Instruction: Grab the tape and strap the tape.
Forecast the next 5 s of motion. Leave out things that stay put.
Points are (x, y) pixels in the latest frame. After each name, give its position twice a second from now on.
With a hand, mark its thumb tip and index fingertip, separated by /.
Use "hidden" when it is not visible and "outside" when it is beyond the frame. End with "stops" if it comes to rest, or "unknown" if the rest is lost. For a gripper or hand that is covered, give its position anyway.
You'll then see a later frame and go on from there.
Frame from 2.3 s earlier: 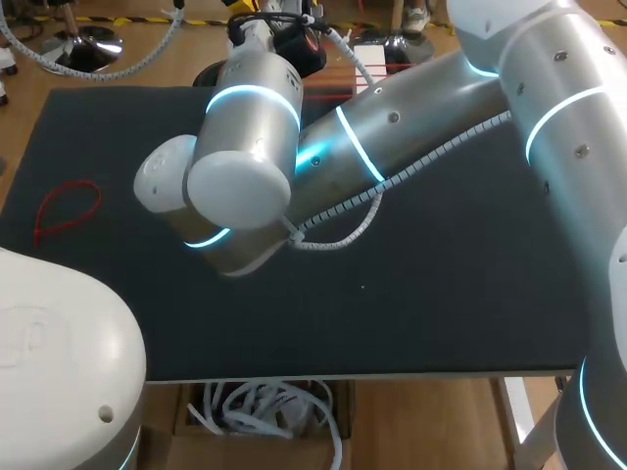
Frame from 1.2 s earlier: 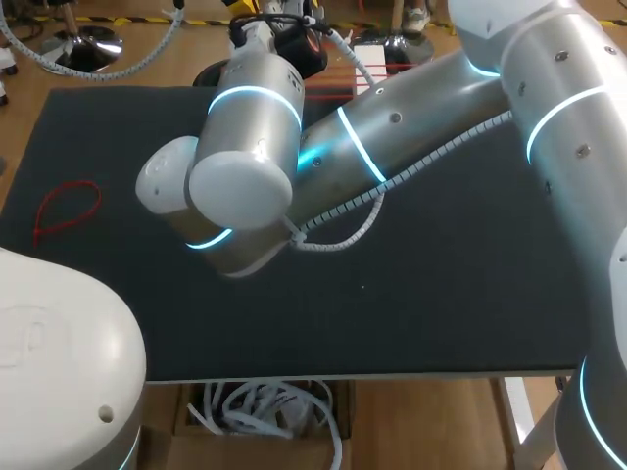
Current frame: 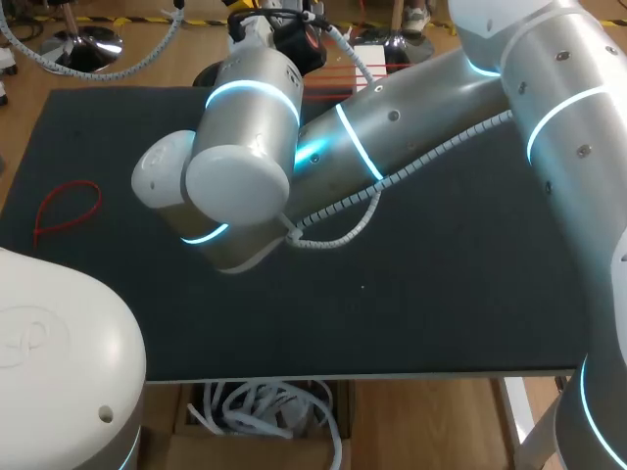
white handheld controller: hidden hidden hidden hidden hidden hidden hidden hidden (571, 346) (562, 320) (548, 285)
human hand: outside outside outside outside outside outside outside outside (585, 320)/(549, 359) (573, 296)/(539, 334) (556, 263)/(526, 299)

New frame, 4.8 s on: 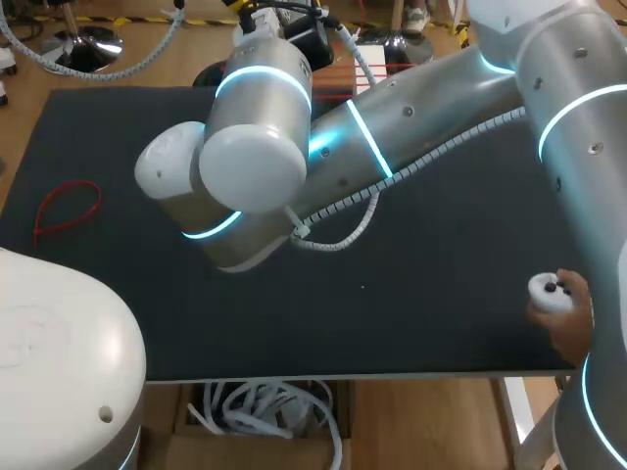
red zip tie: (316, 9) (316, 9) (316, 10) (316, 12) (316, 13) (316, 13) (316, 13) (316, 13) (316, 14) (313, 19) (310, 23)
white handheld controller: (553, 295) (542, 271) (540, 270) (537, 270) (536, 269) (535, 267) (534, 266) (533, 267) (533, 268) (531, 270) (530, 273)
human hand: (560, 272)/(530, 308) (549, 250)/(519, 284) (546, 249)/(517, 283) (544, 249)/(515, 282) (542, 248)/(514, 281) (541, 247)/(513, 280) (541, 246)/(512, 279) (540, 246)/(512, 280) (539, 247)/(511, 280) (538, 249)/(509, 283) (536, 252)/(507, 286)
robot's right gripper: outside outside outside outside outside outside outside outside outside (301, 2) (287, 5)

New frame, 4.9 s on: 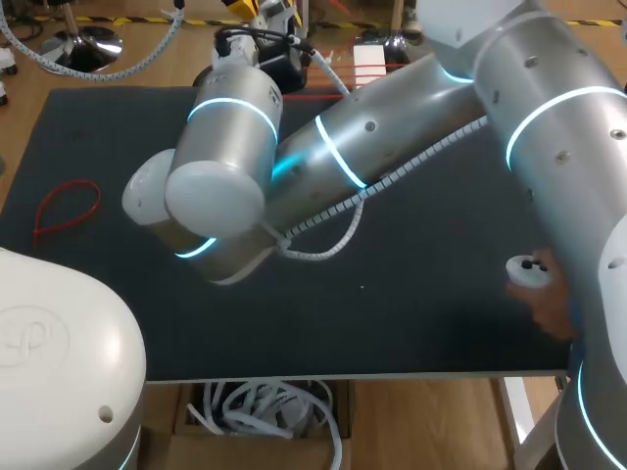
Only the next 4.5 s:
red zip tie: (310, 23) (310, 24) (310, 26) (310, 27) (309, 28) (306, 28) (302, 30) (273, 53) (201, 109) (129, 164)
white handheld controller: (530, 273) (528, 274) (527, 276) (529, 277) (532, 279) (539, 283) (534, 295) (486, 323) (399, 368) (312, 412)
human hand: (537, 252)/(507, 286) (535, 254)/(506, 288) (533, 255)/(506, 289) (534, 255)/(506, 291) (537, 257)/(509, 293) (543, 261)/(516, 298) (539, 272)/(512, 310) (492, 301)/(465, 338) (405, 346)/(380, 382) (317, 392)/(295, 427)
robot's left gripper: (253, 10) (253, 10) (253, 10) (253, 10) (253, 9) (253, 9) (253, 9) (218, 35) (111, 95) (80, 144)
robot's right gripper: (289, 5) (282, 6) (277, 10) (274, 10) (274, 10) outside outside outside stops

